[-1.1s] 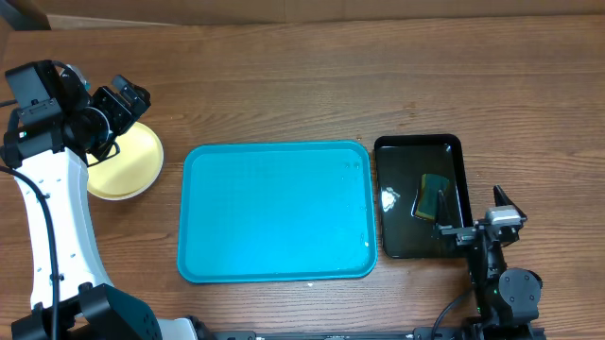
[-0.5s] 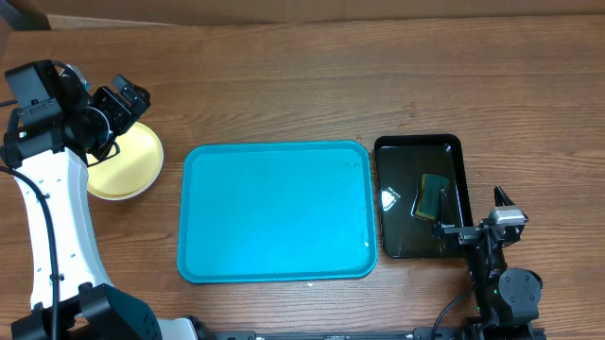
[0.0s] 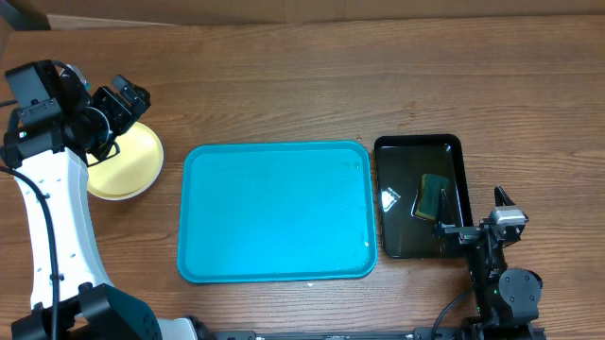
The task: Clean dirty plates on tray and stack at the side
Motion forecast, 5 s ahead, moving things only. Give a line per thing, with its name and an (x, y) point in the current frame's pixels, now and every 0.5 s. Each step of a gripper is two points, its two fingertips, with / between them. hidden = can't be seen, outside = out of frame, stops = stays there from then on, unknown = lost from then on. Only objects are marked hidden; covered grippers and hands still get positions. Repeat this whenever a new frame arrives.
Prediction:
robot's left gripper: (118, 129)/(146, 94) (175, 113)/(213, 87) (173, 129)/(226, 124) (157, 194)/(207, 191) (143, 181)/(197, 193) (160, 186)/(206, 186) (173, 200)/(220, 197) stops

